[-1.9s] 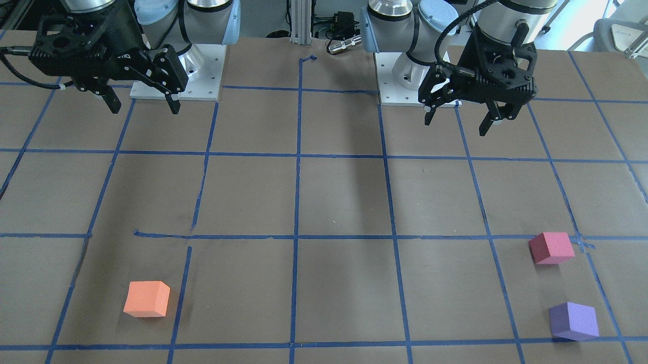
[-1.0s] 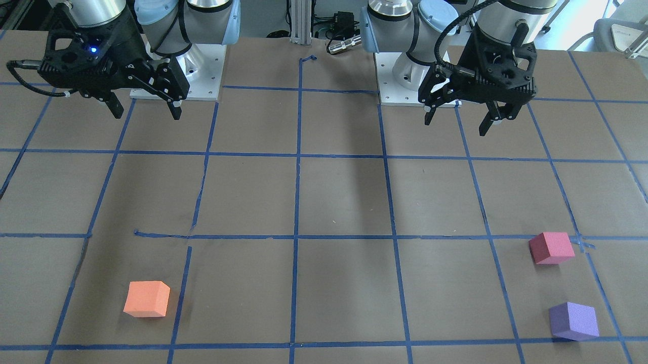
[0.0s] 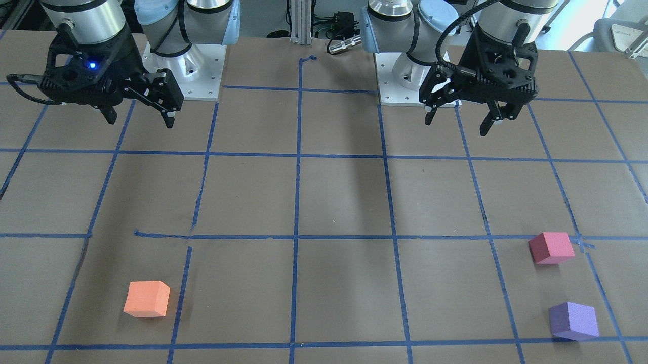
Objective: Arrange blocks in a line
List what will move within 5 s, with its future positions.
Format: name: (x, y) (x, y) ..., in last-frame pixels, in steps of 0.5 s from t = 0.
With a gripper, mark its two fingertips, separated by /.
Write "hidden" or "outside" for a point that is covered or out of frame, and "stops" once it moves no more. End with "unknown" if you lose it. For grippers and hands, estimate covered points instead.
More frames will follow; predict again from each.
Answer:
orange block: (147, 299) (147, 299) (147, 299) (147, 299) (147, 299) (147, 299) (147, 299) (169, 301) (211, 299) (271, 283) (301, 276)
robot's right gripper: (169, 124)/(117, 120) (166, 140)/(115, 136) (164, 206)/(114, 204) (155, 262)/(107, 261) (161, 284)/(117, 283) (168, 291)/(127, 290) (163, 298)/(133, 297) (170, 303)/(144, 301) (239, 295)/(213, 293) (295, 279)/(271, 277) (315, 272)/(291, 271)

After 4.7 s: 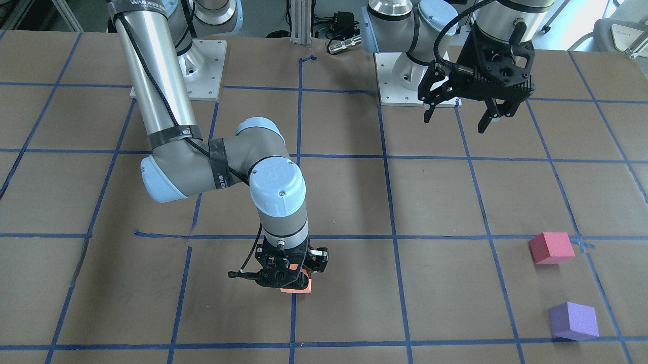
orange block: (296, 277) (305, 274) (313, 272) stops
robot's left gripper: (477, 129)/(428, 120) (477, 129)/(428, 120) (477, 129)/(428, 119) (477, 129)/(428, 119) (478, 129)/(429, 120) (479, 129)/(430, 120) (479, 129)/(429, 120) (478, 131)/(429, 121) (469, 148)/(420, 138) (411, 208)/(364, 199) (353, 253)/(307, 251)
robot's right gripper: (307, 274)/(283, 272) (322, 271)/(298, 270) (327, 268)/(297, 266) (330, 261)/(290, 257) (272, 232)/(224, 228) (193, 197)/(139, 192) (180, 194)/(125, 188) (172, 193)/(117, 185) (169, 189)/(114, 181) (163, 180)/(106, 171) (188, 156)/(134, 156)

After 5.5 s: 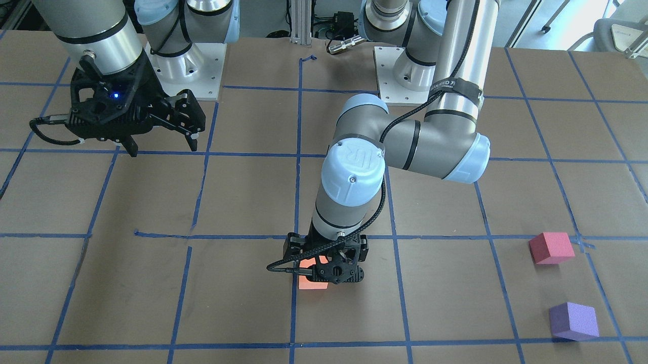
orange block: (313, 272) (313, 272) (314, 272) (334, 272) (419, 272) (503, 273) (555, 274) (582, 278) (577, 279) (570, 277) (563, 275)
robot's left gripper: (337, 268)/(295, 267) (333, 271)/(293, 271) (331, 270)/(297, 271) (333, 275)/(309, 276) (411, 280)/(386, 282) (514, 271)/(489, 273) (578, 260)/(554, 259) (594, 283)/(571, 280) (580, 289)/(558, 286) (570, 283)/(549, 280) (571, 275)/(551, 273)
robot's right gripper: (188, 146)/(133, 150) (177, 147)/(121, 149) (182, 150)/(127, 148) (180, 153)/(126, 149) stops

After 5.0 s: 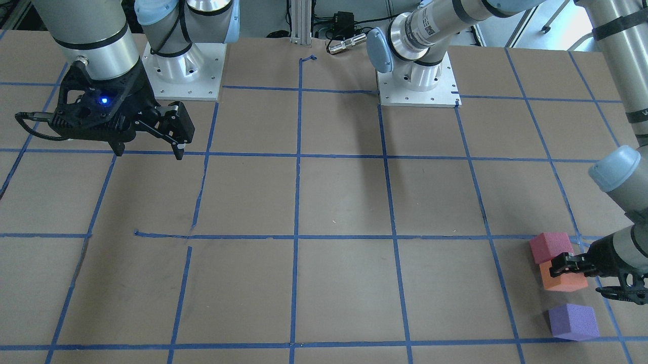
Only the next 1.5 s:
robot's left gripper: (571, 275)/(551, 273) (576, 276)/(550, 273) (595, 259)/(558, 256) (562, 244)/(519, 239)

